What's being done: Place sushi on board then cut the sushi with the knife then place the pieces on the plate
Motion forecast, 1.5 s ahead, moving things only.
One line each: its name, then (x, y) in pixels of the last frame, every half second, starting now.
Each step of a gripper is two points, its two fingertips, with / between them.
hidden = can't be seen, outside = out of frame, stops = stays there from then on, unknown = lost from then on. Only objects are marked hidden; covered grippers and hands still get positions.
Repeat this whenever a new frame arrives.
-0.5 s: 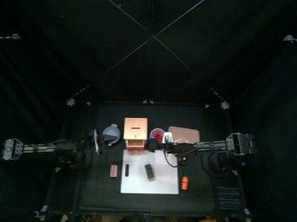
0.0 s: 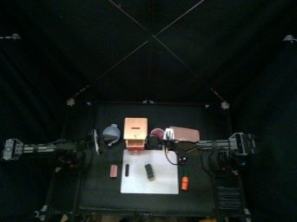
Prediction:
red plastic knife: (159, 137) (165, 133) (158, 140) (150, 147)
left gripper: (117, 138)/(116, 144) (118, 137)/(116, 144) (132, 140)/(132, 149) (146, 143)/(147, 153)
right gripper: (161, 140)/(161, 137) (171, 135)/(172, 133) (168, 142)/(169, 139) (165, 148)/(165, 146)

